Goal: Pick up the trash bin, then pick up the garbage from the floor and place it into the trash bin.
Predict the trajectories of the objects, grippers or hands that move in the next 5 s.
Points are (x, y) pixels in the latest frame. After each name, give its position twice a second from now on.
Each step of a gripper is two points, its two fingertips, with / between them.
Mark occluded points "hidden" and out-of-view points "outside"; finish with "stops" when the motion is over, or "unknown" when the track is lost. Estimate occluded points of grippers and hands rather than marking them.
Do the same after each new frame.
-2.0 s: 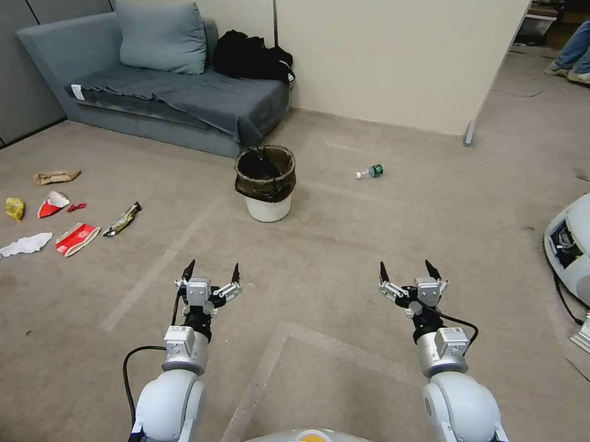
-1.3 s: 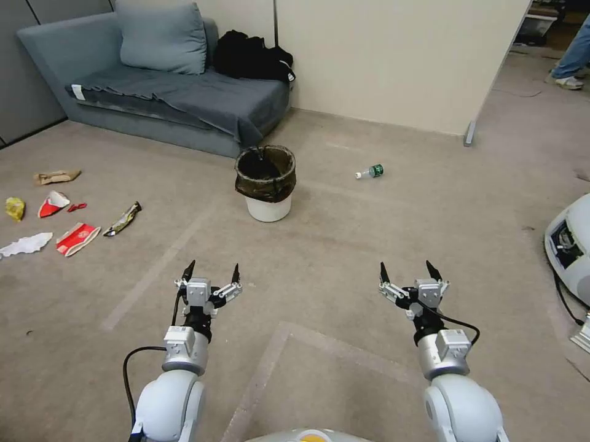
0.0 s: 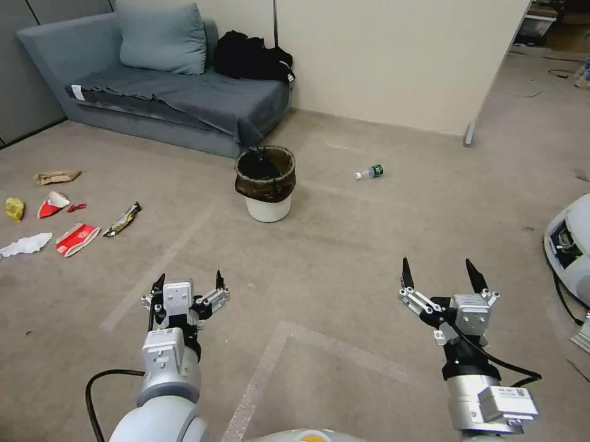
white trash bin with black liner: (265, 182) (265, 182) (264, 190) (263, 202) (261, 213) (259, 227) (258, 239) (255, 252) (253, 270) (251, 287) (250, 301)
plastic bottle with green label: (371, 172) (371, 172) (372, 178) (375, 187) (379, 196) (383, 206) (386, 215) (390, 226) (394, 238) (398, 250) (402, 260)

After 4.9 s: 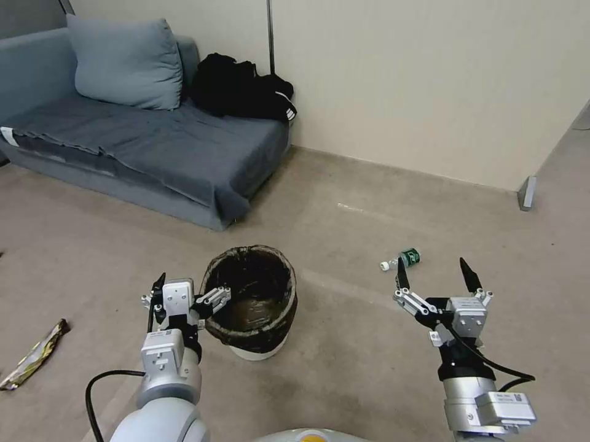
white trash bin with black liner: (250, 301) (250, 301) (250, 301) (250, 301) (250, 301) (250, 301) (250, 301) (254, 302) (257, 302) (260, 302) (264, 300)
robot's left gripper: (165, 276)/(218, 270) (174, 276)/(225, 269) (191, 268)/(236, 260) (189, 280)/(231, 271) (178, 284)/(220, 273) (189, 299)/(229, 290) (200, 301)/(227, 294) (209, 304)/(215, 302) (212, 312)/(214, 311) (214, 301)/(215, 300) (213, 280)/(214, 280)

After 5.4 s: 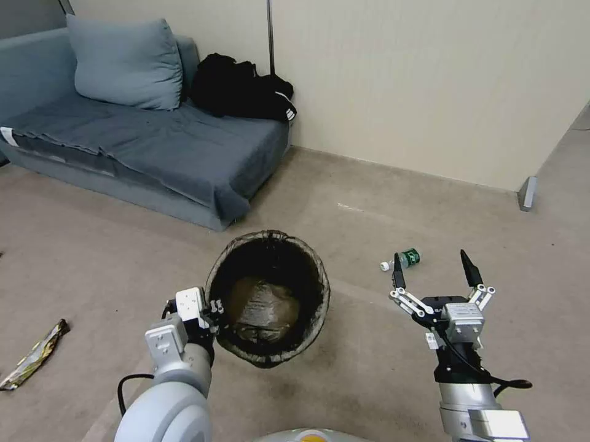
white trash bin with black liner: (267, 298) (270, 305) (272, 306) (272, 305) (271, 304) (268, 305) (262, 315) (262, 320) (262, 324) (263, 326) (264, 329)
plastic bottle with green label: (402, 260) (402, 260) (403, 264) (407, 280) (411, 293) stops
robot's left gripper: (214, 291)/(214, 291) (215, 297)/(216, 297) (217, 297)/(217, 297) (218, 297)/(218, 297) (218, 297)/(218, 297) (216, 296)/(216, 296) (209, 307)/(209, 307) (209, 312)/(209, 312) (209, 315)/(209, 315) stops
robot's right gripper: (460, 253)/(398, 256) (462, 254)/(400, 256) (462, 255)/(400, 257) (461, 255)/(399, 257) (460, 253)/(397, 256) (471, 249)/(411, 246) (444, 270)/(402, 259) (423, 299)/(389, 285) (417, 297)/(386, 282) stops

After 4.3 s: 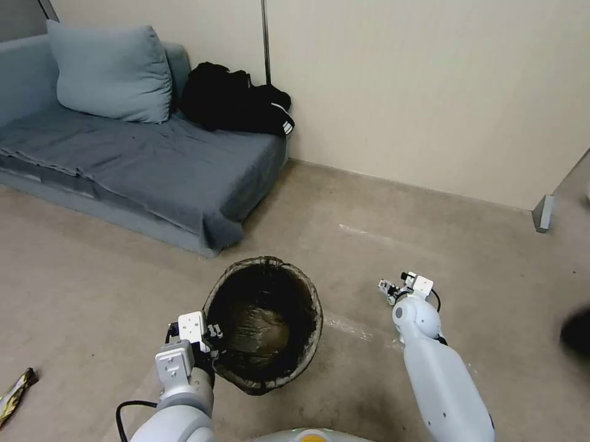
plastic bottle with green label: (411, 293) (411, 293) (411, 292) (410, 289) (409, 280) (396, 241) (368, 233) (319, 271) (270, 310) (253, 319) (243, 319)
robot's left gripper: (209, 315)/(209, 315) (210, 317)/(210, 317) (211, 320)/(211, 319) (211, 320)/(211, 320) (211, 319)/(212, 319) (213, 316)/(213, 316) (219, 316)/(219, 316) stops
robot's right gripper: (415, 296)/(385, 281) (418, 304)/(389, 289) (417, 295)/(389, 280) (418, 294)/(401, 284) (415, 292)/(410, 289) (413, 266)/(407, 263) (346, 223)/(339, 226) (267, 302)/(261, 310) (265, 319)/(260, 327) (275, 310)/(254, 340) (276, 289)/(241, 341)

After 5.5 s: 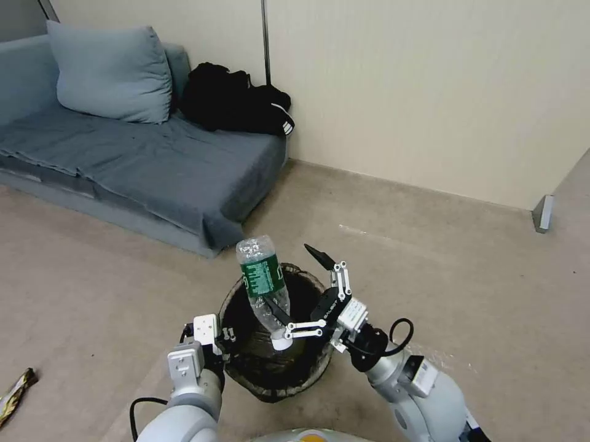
white trash bin with black liner: (276, 331) (274, 331) (273, 328) (271, 319) (268, 313) (266, 305) (265, 314) stops
plastic bottle with green label: (265, 289) (265, 292) (280, 318) (305, 315) (277, 345) (282, 335) (280, 341) stops
robot's left gripper: (226, 318)/(226, 318) (223, 318)/(223, 318) (222, 314)/(222, 314) (219, 306)/(219, 306) (218, 298)/(218, 298) (214, 296)/(215, 296) (214, 304)/(214, 304) stops
robot's right gripper: (305, 249)/(265, 295) (302, 253)/(264, 295) (317, 285)/(283, 318) (345, 295)/(309, 319) (354, 298)/(319, 321) (354, 293)/(318, 319) (385, 237)/(332, 262) (438, 251)/(381, 262) (441, 259)/(387, 266) (442, 256)/(388, 263) (442, 253)/(387, 261)

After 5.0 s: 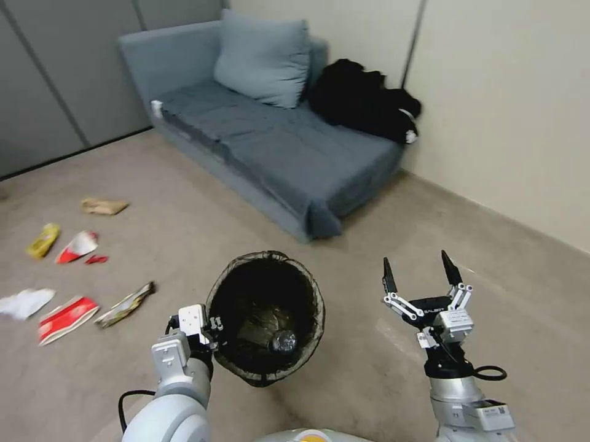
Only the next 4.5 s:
robot's right gripper: (442, 253)/(387, 261) (441, 253)/(386, 260) (440, 251)/(386, 259) (437, 252)/(383, 260) (435, 252)/(381, 260) (435, 253)/(381, 261) (433, 253)/(379, 262) (432, 252)/(378, 261) stops

